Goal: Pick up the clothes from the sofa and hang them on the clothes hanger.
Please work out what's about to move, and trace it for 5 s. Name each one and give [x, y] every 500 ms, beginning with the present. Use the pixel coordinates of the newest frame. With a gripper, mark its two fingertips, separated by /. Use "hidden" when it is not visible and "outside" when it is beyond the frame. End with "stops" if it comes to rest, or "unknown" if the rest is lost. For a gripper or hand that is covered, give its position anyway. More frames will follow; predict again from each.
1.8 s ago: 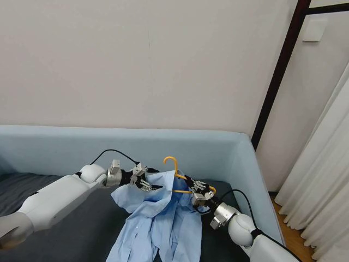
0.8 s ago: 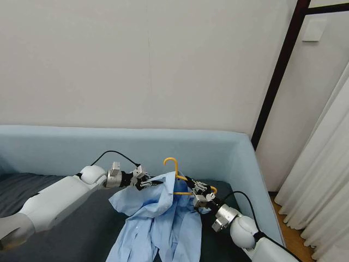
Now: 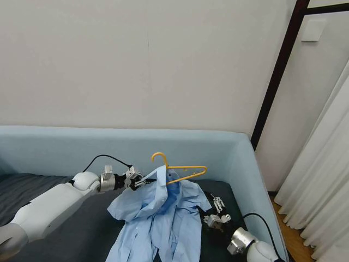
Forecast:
light blue shirt: [158, 218] [158, 218] [157, 217] [157, 217] [157, 217] [156, 217] [156, 216] [156, 215] [157, 213] [159, 209] [162, 205]
orange clothes hanger: [168, 175] [168, 175] [167, 173] [167, 172] [167, 172] [165, 172] [163, 171] [160, 170] [157, 172] [161, 167] [165, 163]
robot's left gripper: [154, 178]/[154, 179] [154, 180]/[154, 180] [154, 176]/[154, 177] [154, 177]/[154, 178] [154, 176]/[154, 177] [153, 176]/[153, 177] [147, 174]/[148, 175] [148, 171]/[148, 172] [144, 175]/[144, 175] [140, 175]/[140, 175] [139, 171]/[139, 171]
robot's right gripper: [205, 192]/[198, 204] [199, 195]/[191, 211] [186, 199]/[170, 207] [186, 203]/[169, 205] [179, 203]/[168, 203] [178, 202]/[176, 202] [189, 197]/[188, 197] [194, 186]/[194, 186] [204, 170]/[204, 170] [205, 158]/[205, 158] [200, 155]/[200, 155]

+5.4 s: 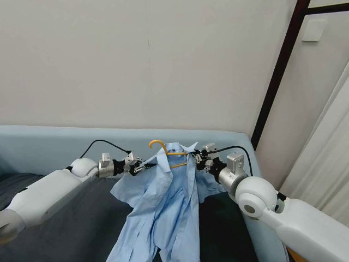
light blue shirt: [165, 202] [169, 188] [174, 167] [181, 153] [186, 151] [185, 151] [191, 155] [197, 161] [202, 169] [208, 178] [208, 181]
orange clothes hanger: [168, 159] [173, 141] [177, 120] [181, 108] [183, 107] [183, 107] [189, 115] [194, 123] [197, 134] [204, 143] [205, 146]
robot's left gripper: [155, 163]/[155, 164] [159, 153]/[159, 153] [158, 122]/[158, 122] [162, 109]/[162, 110] [164, 111]/[164, 111] [164, 111]/[164, 111] [161, 113]/[162, 113] [178, 125]/[178, 125] [179, 134]/[179, 134] [186, 141]/[186, 142] [187, 144]/[187, 145]
robot's right gripper: [190, 150]/[190, 150] [178, 152]/[178, 152] [196, 130]/[196, 130] [191, 128]/[191, 128] [185, 131]/[185, 132] [190, 150]/[186, 155] [222, 131]/[206, 145] [258, 110]/[241, 130] [247, 122]/[232, 142] [240, 140]/[230, 155] [232, 149]/[229, 154]

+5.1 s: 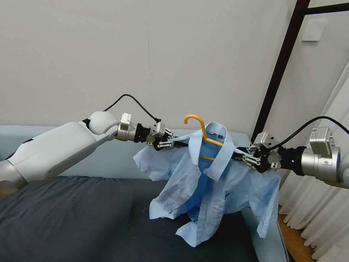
light blue shirt: [208, 182] [210, 181] [214, 178] [215, 179] [213, 181] [211, 179] [214, 172] [225, 162] [239, 151] [236, 153] [239, 148]
orange clothes hanger: [205, 146] [208, 143] [212, 136] [212, 133] [208, 136] [208, 133] [212, 126] [224, 113] [239, 98] [235, 101] [245, 95]
robot's left gripper: [187, 144]/[187, 145] [188, 135]/[188, 142] [180, 122]/[181, 141] [164, 124]/[177, 142] [174, 145]/[188, 161] [187, 147]/[200, 154] [198, 143]/[202, 144] [215, 123]/[215, 123] [221, 109]/[222, 109] [208, 125]/[215, 126] [164, 151]/[183, 153]
robot's right gripper: [231, 151]/[229, 154] [231, 150]/[230, 152] [233, 147]/[232, 148] [232, 141]/[230, 142] [226, 142]/[224, 142] [224, 140]/[223, 140] [227, 134]/[226, 135] [247, 116]/[245, 117] [256, 105]/[254, 105] [259, 113]/[258, 114] [240, 99]/[238, 99]

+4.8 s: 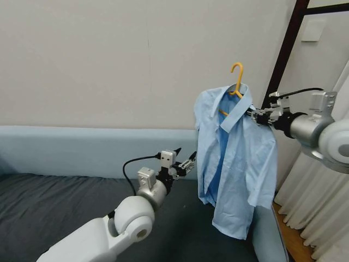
light blue shirt: [235, 154] [246, 138] [274, 125] [282, 122] [287, 110] [288, 104] [289, 100] [287, 103] [284, 106] [279, 108] [278, 106]
orange clothes hanger: [233, 103] [262, 84] [302, 62] [315, 58] [318, 45] [316, 37] [315, 30] [312, 30] [306, 34] [302, 40] [301, 42]
robot's left gripper: [181, 149]/[195, 152] [151, 158]/[173, 158] [144, 165]/[166, 166] [144, 171]/[166, 172] [140, 175]/[162, 176] [130, 173]/[153, 173] [117, 164]/[142, 167] [110, 169]/[135, 173] [108, 173]/[134, 177] [104, 176]/[131, 178] [103, 180]/[130, 179]
robot's right gripper: [248, 109]/[246, 109] [264, 86]/[262, 86] [311, 68]/[308, 68] [327, 63]/[324, 63] [330, 45]/[328, 46] [321, 36]/[318, 37] [320, 36]/[317, 36] [315, 41]/[313, 41] [310, 43]/[308, 44] [300, 47]/[290, 49] [309, 43]/[279, 51]

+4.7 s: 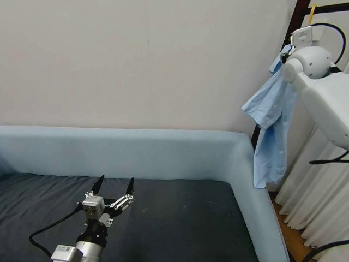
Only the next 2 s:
robot's left gripper: [104, 177]/[131, 179] [101, 182]/[128, 180] [106, 196]/[133, 195] [114, 210]/[140, 211] [115, 219]/[142, 222]
robot's right gripper: [305, 47]/[289, 51] [279, 70]/[251, 76] [269, 156]/[244, 158] [297, 225]/[263, 222] [292, 230]/[259, 227]

